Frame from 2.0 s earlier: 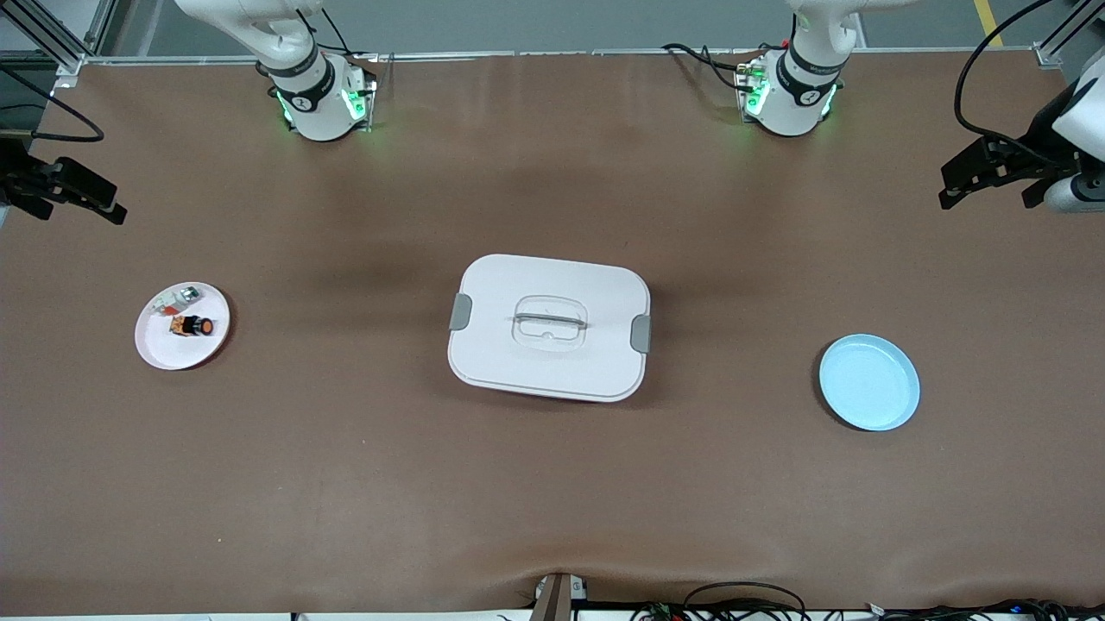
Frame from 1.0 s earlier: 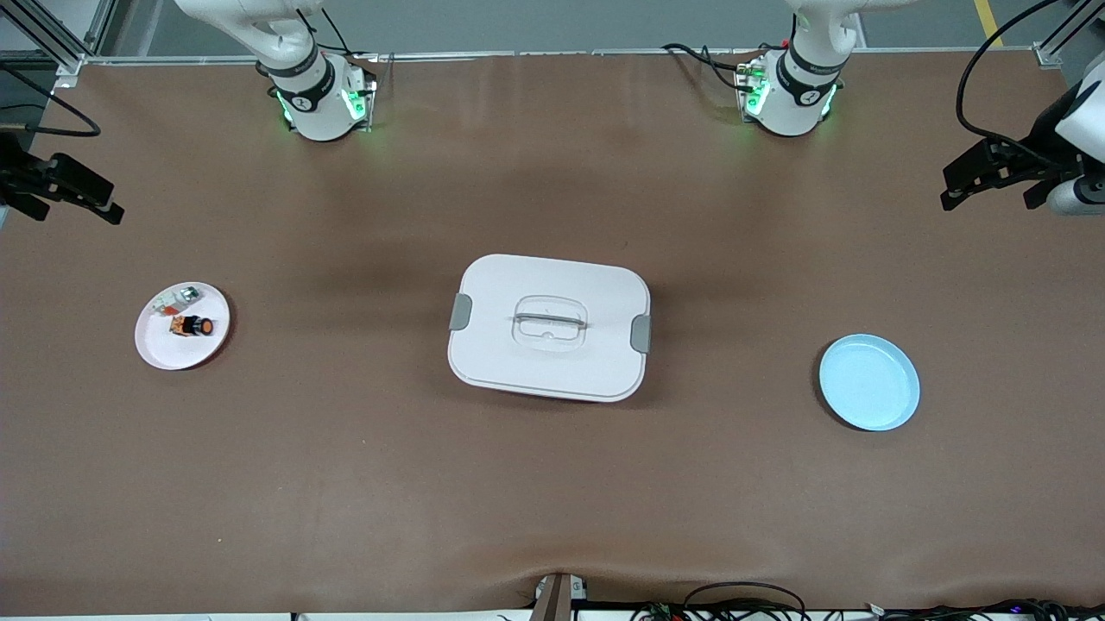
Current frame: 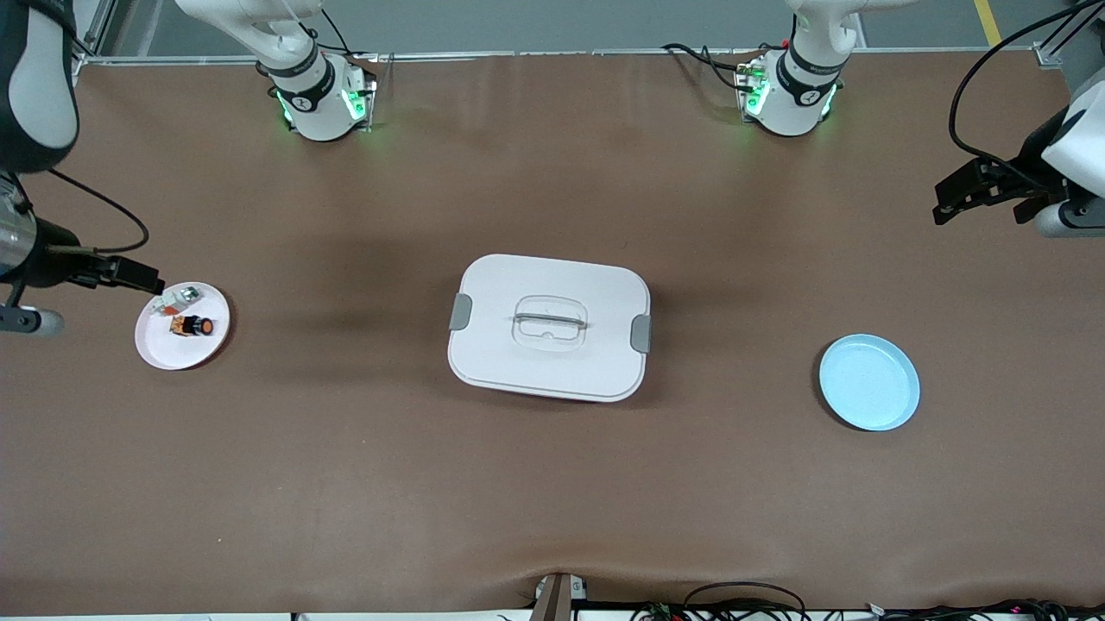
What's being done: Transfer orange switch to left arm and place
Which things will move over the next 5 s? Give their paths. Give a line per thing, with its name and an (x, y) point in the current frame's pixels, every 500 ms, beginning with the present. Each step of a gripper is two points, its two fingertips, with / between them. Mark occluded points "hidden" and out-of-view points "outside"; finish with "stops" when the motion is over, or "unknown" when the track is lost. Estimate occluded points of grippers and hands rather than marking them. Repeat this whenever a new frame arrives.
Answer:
robot's left gripper: (939, 218)/(1013, 217) (936, 227)/(1010, 226) (932, 231)/(1005, 230) (930, 236)/(1002, 235) (925, 242)/(997, 242) (919, 248)/(991, 248) (919, 249)/(990, 248) (917, 249)/(988, 249) stops
robot's right gripper: (98, 281)/(159, 287) (84, 293)/(142, 296) (101, 296)/(152, 298) (118, 308)/(164, 311) (156, 316)/(200, 318) (167, 317)/(210, 317) (165, 320)/(207, 320) (167, 321)/(208, 323) (165, 326)/(206, 329) stops

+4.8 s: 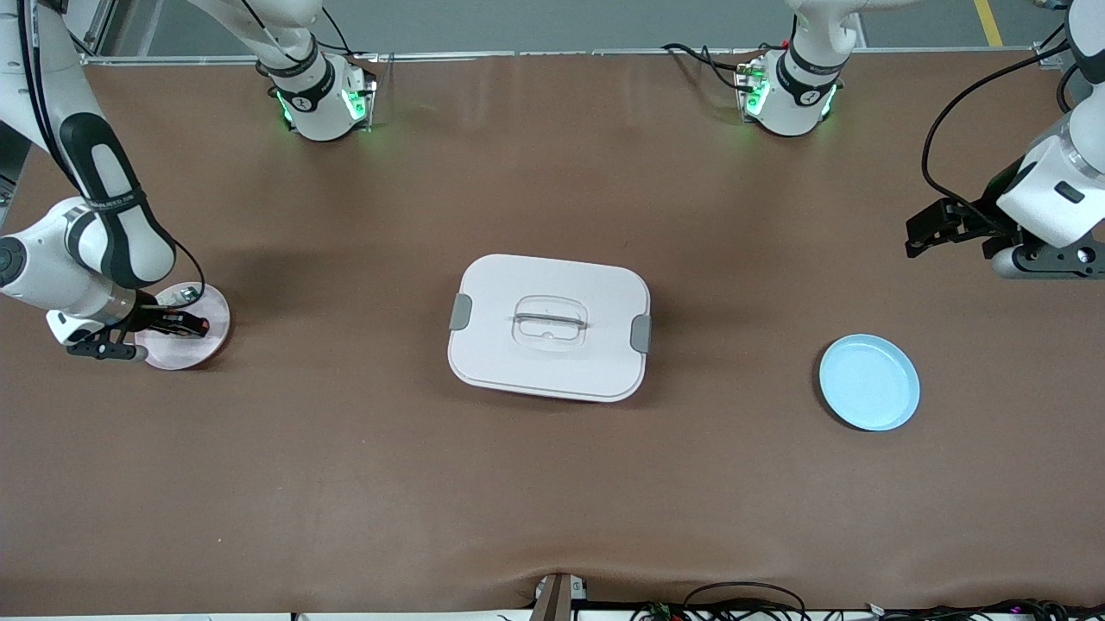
orange and black switch: (192, 326) (191, 322) (188, 319) (231, 312) (330, 295) (421, 283) (484, 273) (530, 267) (543, 270) (549, 274) (560, 281)
robot's left gripper: (911, 252)/(982, 252) (911, 252)/(981, 253) (910, 252)/(981, 253) (882, 247)/(950, 252) (805, 229)/(864, 245) (680, 230)/(733, 249) (590, 245)/(635, 264) (551, 251)/(589, 265) (541, 248)/(578, 262) (527, 249)/(549, 258) (531, 252)/(547, 261)
robot's right gripper: (165, 329)/(200, 332) (175, 326)/(204, 328) (171, 316)/(198, 324) (214, 304)/(241, 323) (323, 284)/(346, 317) (409, 271)/(423, 312) (476, 254)/(482, 300) (526, 248)/(528, 294) (538, 248)/(537, 295) (547, 243)/(546, 290) (549, 246)/(548, 294)

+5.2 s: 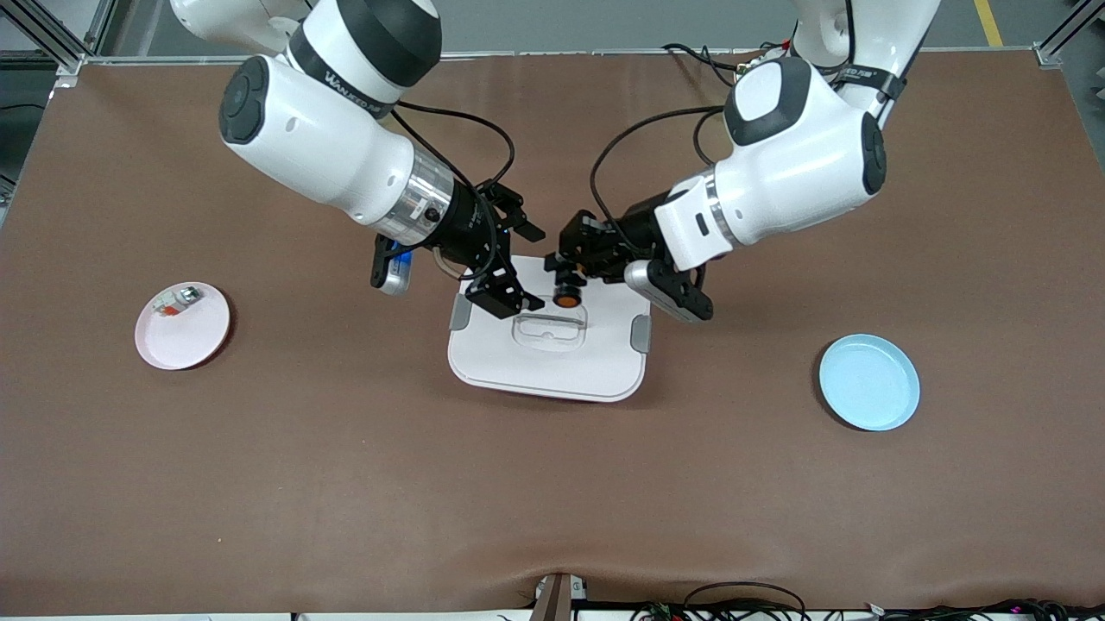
orange and black switch: (566, 285) (637, 326) (735, 352) (831, 364) (852, 370) (872, 375) (876, 380) (868, 385) stops
robot's left gripper: (545, 264)/(562, 274) (619, 309)/(638, 319) (726, 335)/(745, 347) (835, 350)/(849, 367) (879, 362)/(886, 380) (883, 372)/(885, 389) (889, 378)/(890, 394) (879, 383)/(880, 399) (872, 373)/(877, 404) (900, 370)/(927, 417) (953, 372)/(1008, 415)
robot's right gripper: (541, 241)/(540, 304) (450, 261)/(462, 321) (301, 260)/(328, 311) (182, 262)/(236, 285) (130, 275)/(197, 274) (111, 277)/(179, 274) (59, 256)/(131, 257) (42, 236)/(117, 236) (69, 220)/(138, 219) (78, 205)/(145, 204) (66, 199)/(134, 199)

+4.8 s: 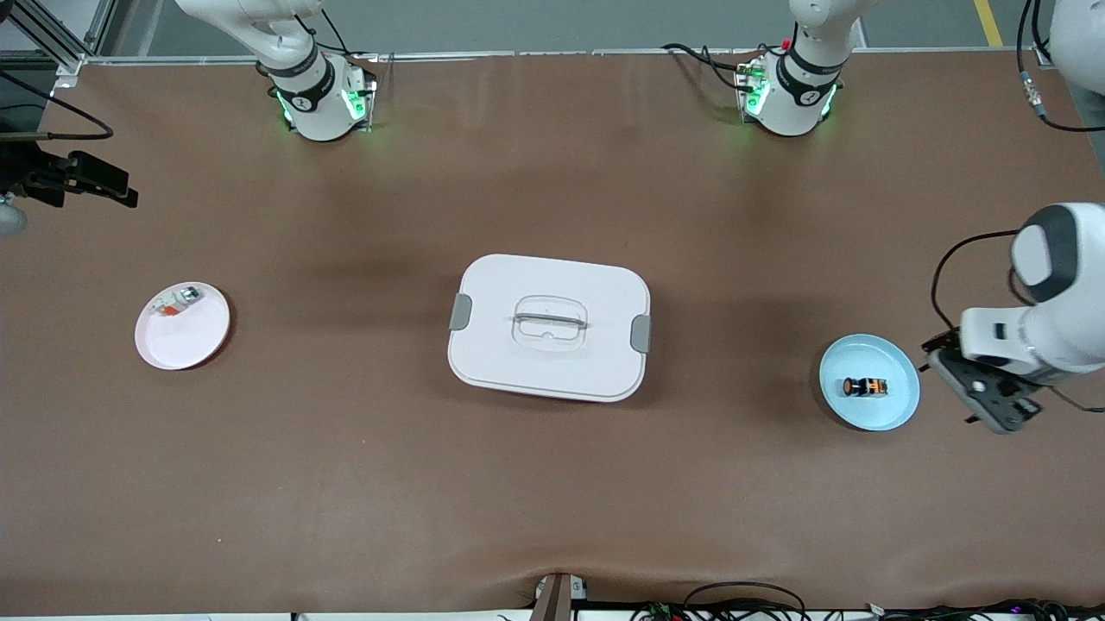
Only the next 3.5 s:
robot's left gripper: (928, 371)/(972, 417) (952, 367)/(1015, 394) (948, 353)/(1012, 358) (904, 306)/(973, 305) (920, 254)/(992, 251) (901, 196)/(974, 193) (925, 198)/(997, 193) (927, 204)/(999, 199)

